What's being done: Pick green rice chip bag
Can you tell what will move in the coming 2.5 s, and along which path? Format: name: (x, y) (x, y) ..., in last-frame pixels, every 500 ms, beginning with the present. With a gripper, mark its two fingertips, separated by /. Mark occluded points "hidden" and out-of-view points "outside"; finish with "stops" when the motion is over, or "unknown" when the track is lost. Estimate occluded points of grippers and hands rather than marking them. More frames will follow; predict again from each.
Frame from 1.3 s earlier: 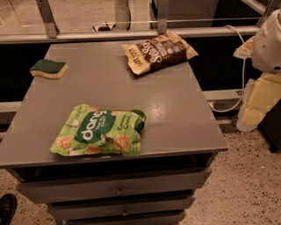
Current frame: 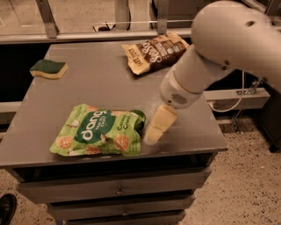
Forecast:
green rice chip bag: (101, 131) (92, 124) (89, 116) (91, 111) (101, 106) (106, 87)
robot gripper: (148, 142)/(146, 131) (123, 145)/(122, 128) (111, 143)/(112, 125) (110, 135)/(111, 124) (117, 123)/(117, 119) (125, 106)/(125, 102)

